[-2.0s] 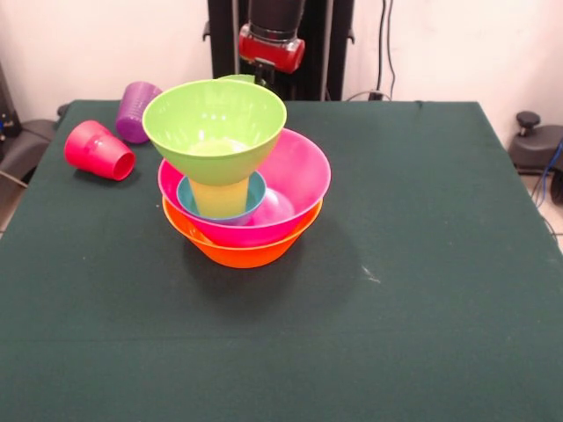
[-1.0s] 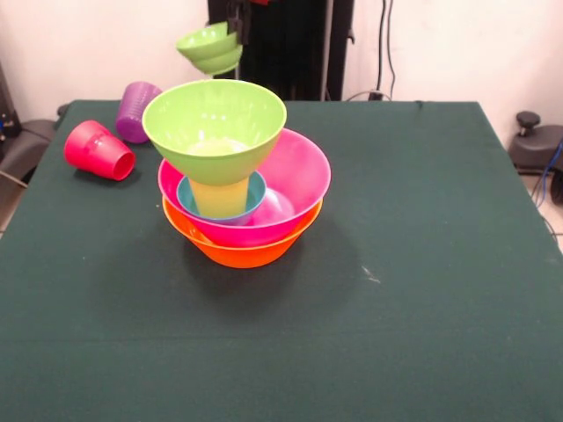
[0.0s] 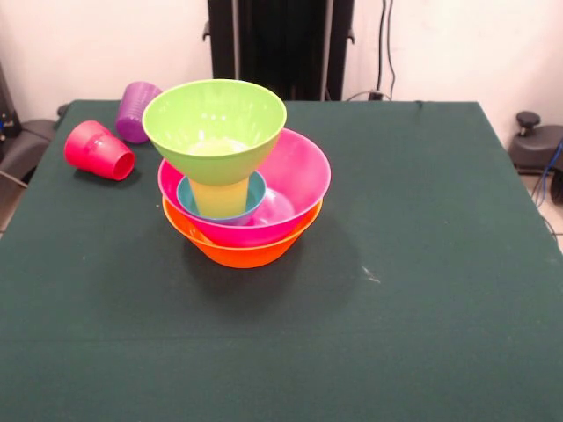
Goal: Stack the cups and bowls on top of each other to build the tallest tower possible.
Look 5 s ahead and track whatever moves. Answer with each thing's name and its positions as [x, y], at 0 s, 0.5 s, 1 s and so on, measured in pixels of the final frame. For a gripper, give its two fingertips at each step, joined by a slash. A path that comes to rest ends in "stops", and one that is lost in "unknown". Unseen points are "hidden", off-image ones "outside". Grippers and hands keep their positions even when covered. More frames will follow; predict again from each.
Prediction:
small green bowl: hidden hidden [198, 2] [196, 20] [204, 38] [207, 52] [204, 72] [198, 79] [194, 79] [198, 78] [210, 79]
gripper: outside outside outside [229, 4]/[229, 4] [235, 21]/[235, 21] [245, 45]/[245, 45] [241, 65]/[241, 65] [238, 71]/[238, 71] [229, 70]/[229, 70] [239, 65]/[239, 65] [254, 62]/[254, 62]

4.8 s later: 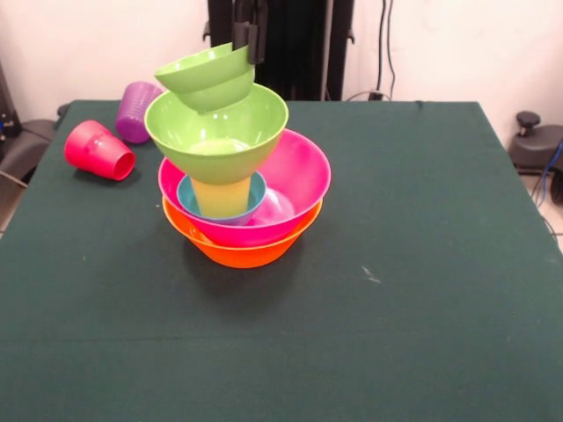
small green bowl: [207, 77] [215, 82] [201, 89] [197, 95] [206, 97] [217, 99] [216, 112] [215, 129] stops
gripper: [246, 63]/[246, 63] [260, 67]/[260, 67] [245, 77]/[245, 77] [235, 89]/[235, 89] [243, 94]/[243, 94] [259, 94]/[259, 94] [256, 98]/[256, 98] [256, 108]/[235, 100] [245, 106]/[212, 93] [240, 99]/[208, 87] [233, 70]/[198, 58]

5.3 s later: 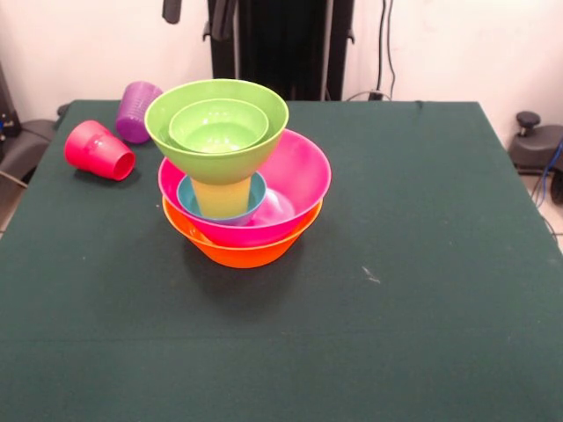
gripper: [216, 38]/[180, 26] [208, 23]/[171, 11] [202, 23]/[165, 11] [163, 20]/[129, 8] [97, 17]/[68, 4] [54, 17]/[29, 5] [51, 30]/[27, 18] [75, 59]/[49, 47] [86, 83]/[62, 72] [99, 98]/[75, 87] [113, 116]/[88, 106]

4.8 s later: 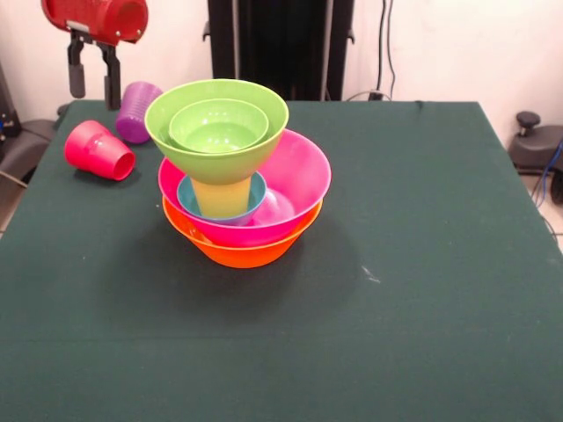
gripper: [110, 108]/[85, 98] [116, 126]/[91, 117] [120, 137]/[97, 128] [125, 139]/[101, 130] [118, 129]/[92, 120] [89, 102]/[64, 93] [79, 98]/[54, 89] [87, 104]/[62, 95] [106, 120]/[81, 111] [124, 129]/[98, 121] [120, 130]/[95, 121]

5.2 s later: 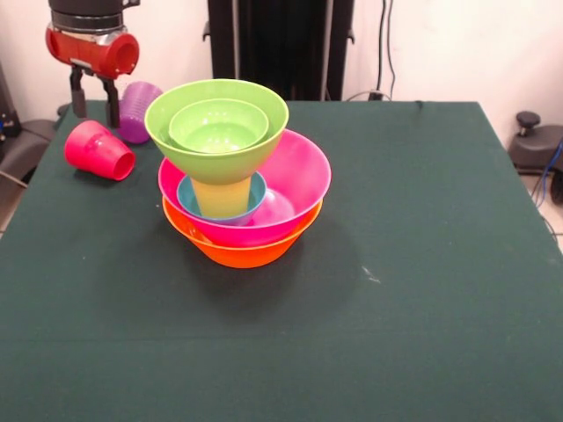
gripper: [113, 128]/[89, 119] [108, 127]/[85, 118] [124, 137]/[101, 128] [134, 142]/[111, 134] [123, 138]/[100, 130] [100, 129]/[78, 121] [96, 128]/[74, 119] [95, 127]/[73, 118] [103, 130]/[80, 121] [122, 138]/[99, 130] [117, 136]/[95, 129]

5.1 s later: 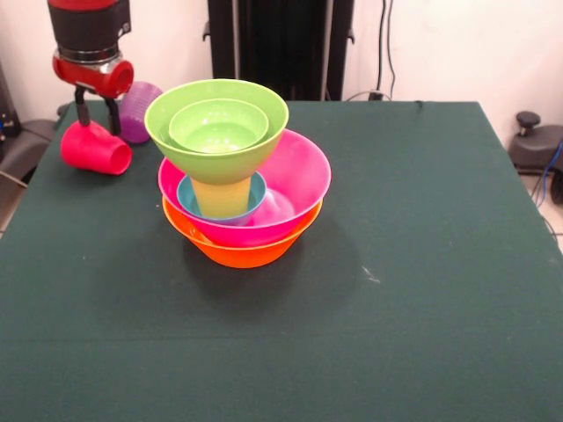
red plastic cup: [95, 148] [93, 148] [92, 148] [92, 148] [92, 148] [92, 147] [92, 147] [94, 147] [95, 149] [96, 158] [97, 164]
gripper: [115, 135]/[93, 127] [93, 127]/[72, 118] [66, 114]/[45, 104] [61, 112]/[41, 102] [85, 124]/[65, 115] [99, 130]/[79, 121] [100, 130]/[80, 122] [104, 135]/[87, 128] [95, 136]/[77, 129] [60, 118]/[41, 110] [34, 100]/[10, 93]

